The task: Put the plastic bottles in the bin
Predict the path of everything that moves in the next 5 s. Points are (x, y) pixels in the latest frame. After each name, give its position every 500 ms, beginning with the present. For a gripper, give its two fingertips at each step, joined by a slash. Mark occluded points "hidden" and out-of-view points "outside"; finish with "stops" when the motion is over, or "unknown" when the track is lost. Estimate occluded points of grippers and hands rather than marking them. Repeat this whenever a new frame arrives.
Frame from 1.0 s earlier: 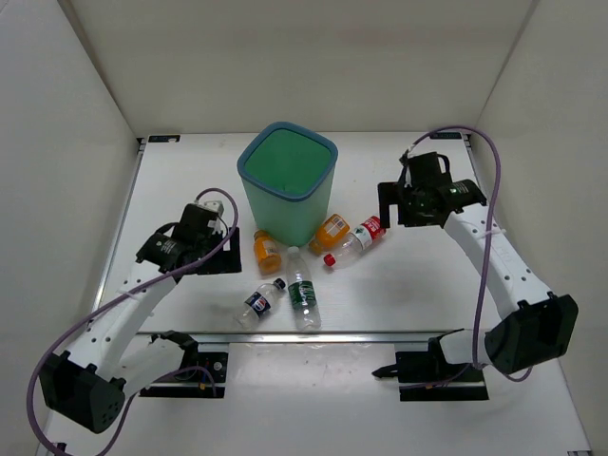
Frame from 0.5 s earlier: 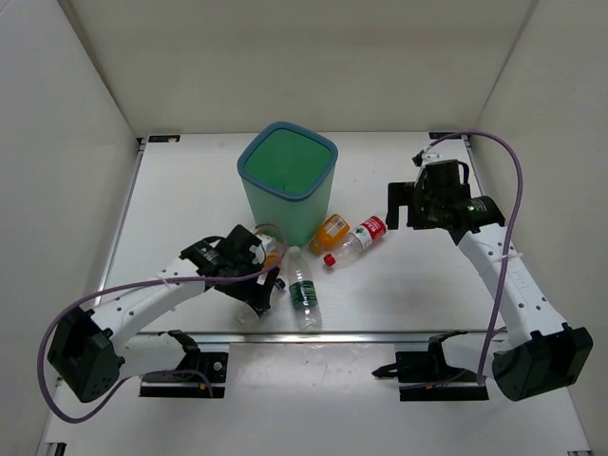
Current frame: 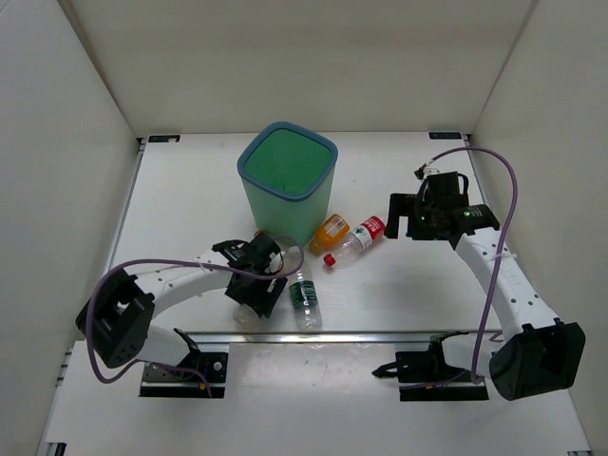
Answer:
small clear bottle with dark blue label: (259, 303) (258, 277) (269, 160) (292, 181) hidden (284, 195) (284, 195) hidden hidden hidden hidden
clear bottle with red label: (357, 239) (357, 239) (357, 239) (357, 239) (360, 239) (373, 236) (359, 156) (306, 143) (287, 175) (289, 185) (289, 185)
robot's left gripper: (244, 303)/(269, 315) (250, 272)/(268, 280) (250, 156)/(273, 160) (268, 141)/(302, 142) (236, 216)/(269, 213) (197, 271)/(229, 262) (199, 265)/(230, 256) (206, 265)/(237, 256) (219, 264)/(248, 254) (242, 256)/(269, 244) (254, 258)/(268, 251)
robot's right gripper: (386, 232)/(422, 233) (387, 233)/(420, 239) (378, 225)/(410, 233) (376, 221)/(407, 234) (358, 221)/(387, 233) (371, 227)/(388, 236) (371, 140)/(396, 140) (291, 118)/(313, 103) (300, 122)/(338, 100) (389, 202)/(426, 203) (397, 218)/(433, 222)

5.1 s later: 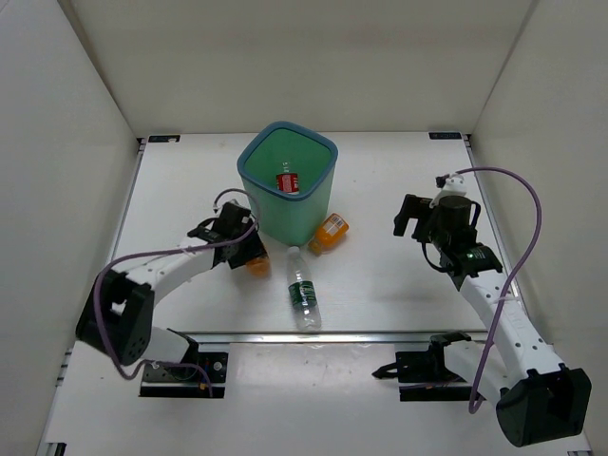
orange juice bottle: (255, 256) (208, 143) (278, 173) hidden hidden hidden hidden hidden hidden hidden hidden
orange juice bottle: (329, 234) (329, 234) (329, 234) (328, 234) (336, 229) (347, 190) (307, 122) hidden hidden hidden hidden
clear bottle with green label: (302, 289) (302, 289) (302, 289) (302, 289) (302, 289) (302, 289) (302, 289) (302, 289) (308, 282) (333, 227) (285, 129)
robot's left gripper: (248, 260)/(264, 252) (199, 153)/(222, 146) (260, 148)/(292, 148) (200, 186)/(235, 181) (200, 265)/(231, 255) (210, 266)/(239, 256) (233, 272)/(263, 266) (272, 274)/(303, 276) (286, 284)/(310, 288) (342, 205)/(366, 217) (267, 101)/(299, 102)
robot's right gripper: (396, 218)/(432, 222) (371, 225)/(404, 226) (357, 234)/(389, 239) (331, 219)/(361, 226) (328, 224)/(343, 229) (374, 172)/(391, 178) (289, 128)/(312, 125) (351, 146)/(389, 146) (419, 208)/(454, 222) (419, 224)/(452, 238) (418, 225)/(452, 238)

